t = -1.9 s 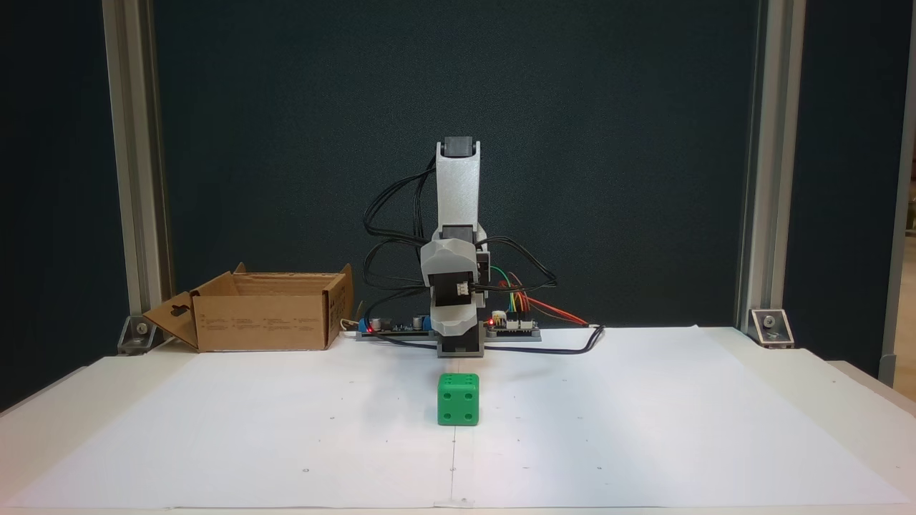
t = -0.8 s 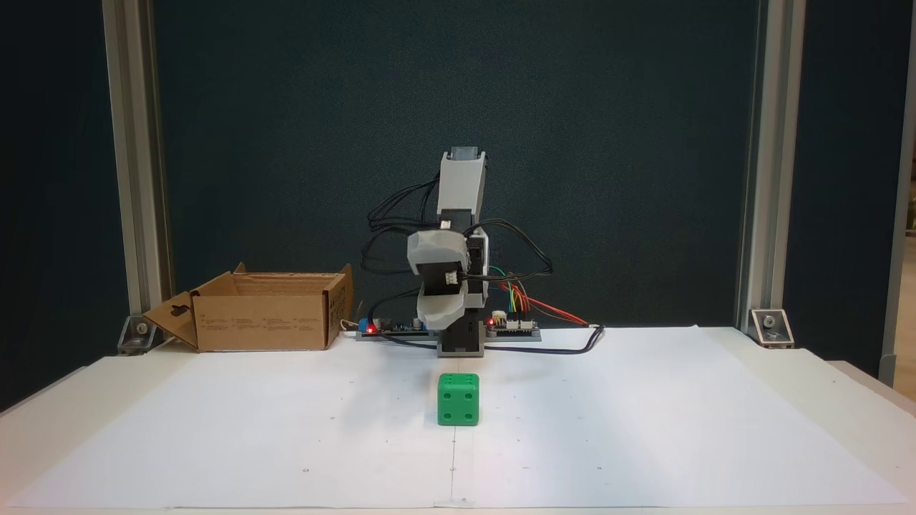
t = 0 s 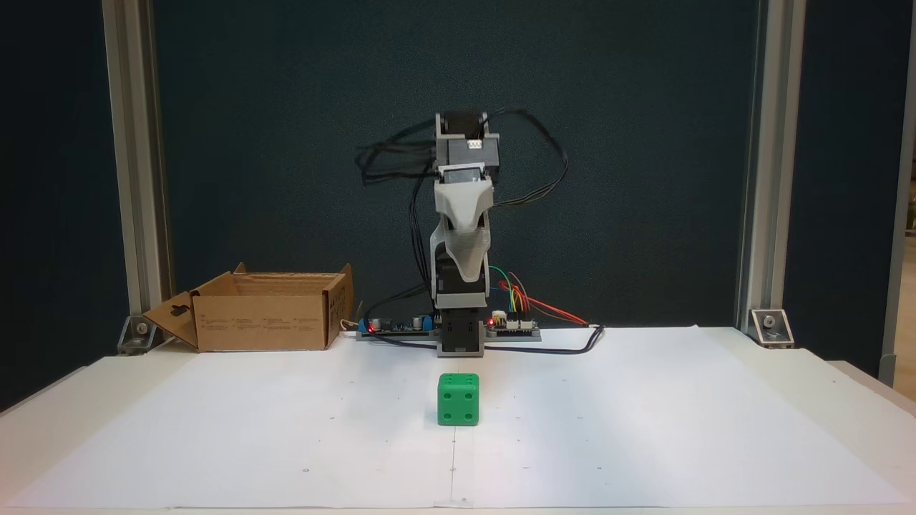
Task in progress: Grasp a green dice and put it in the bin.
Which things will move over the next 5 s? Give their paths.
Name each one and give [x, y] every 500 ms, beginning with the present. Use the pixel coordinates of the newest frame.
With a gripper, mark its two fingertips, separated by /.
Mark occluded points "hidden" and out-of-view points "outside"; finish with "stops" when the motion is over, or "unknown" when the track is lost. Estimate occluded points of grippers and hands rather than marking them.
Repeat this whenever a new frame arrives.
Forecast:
grey robot gripper: [464, 229]/[468, 279] [463, 280]/[464, 294] [462, 313]/[464, 316] [462, 328]/[464, 327] [460, 348]/[462, 344] [458, 370]/[459, 363] [459, 385]/[459, 372] [464, 392]/[464, 381] [461, 404]/[461, 392] [460, 413]/[461, 399] [455, 423]/[458, 406]

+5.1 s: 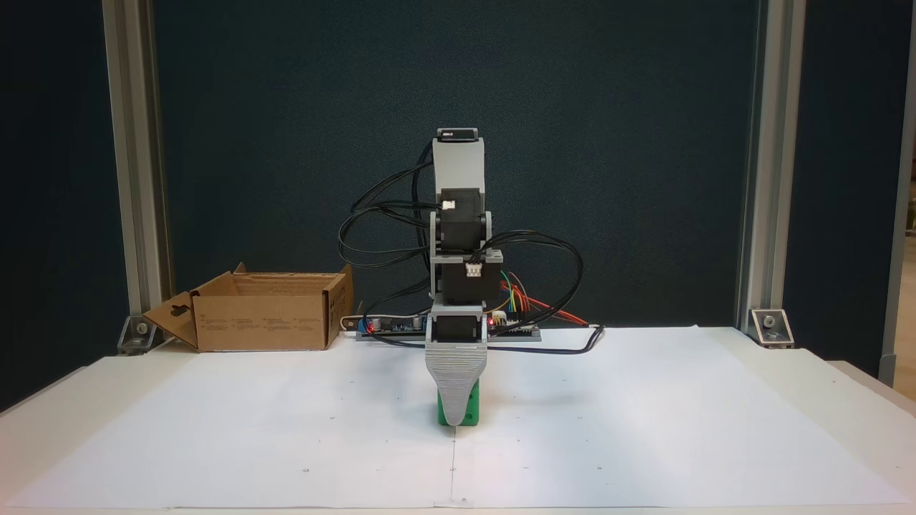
green dice: [458, 399] [458, 399] [457, 385] [443, 310] [395, 219] [314, 201] [277, 214] [258, 263] hidden hidden hidden
grey robot gripper: [454, 425]/[457, 408] [449, 427]/[452, 408] [447, 411]/[450, 396] [429, 333]/[439, 326] [371, 233]/[401, 234] [282, 209]/[333, 219] [253, 219]/[298, 228] [238, 264]/[284, 267] [250, 223]/[299, 245] [261, 182]/[315, 224] [284, 151]/[337, 210]

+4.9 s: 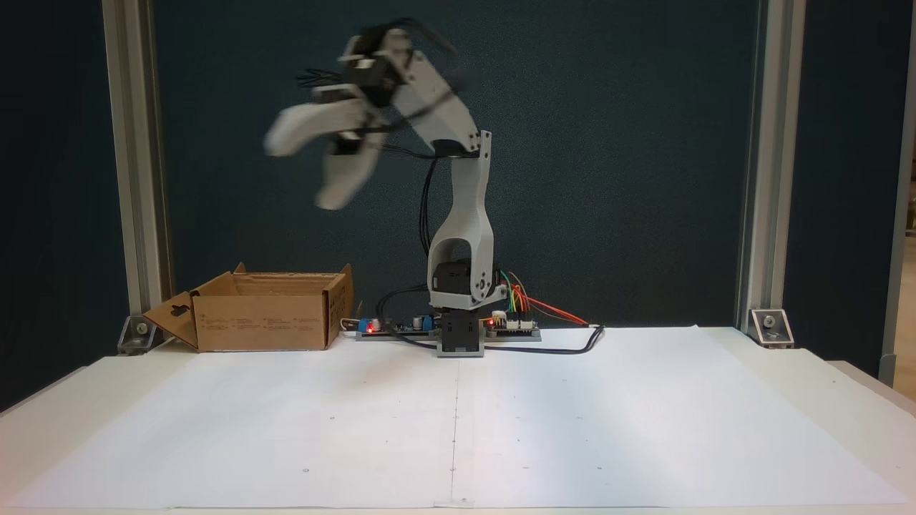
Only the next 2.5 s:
grey robot gripper: [270, 149]/[328, 206] [337, 159]/[373, 227] [403, 169]/[419, 248] [442, 183]/[446, 269] [447, 208]/[447, 293] [449, 238]/[448, 318]

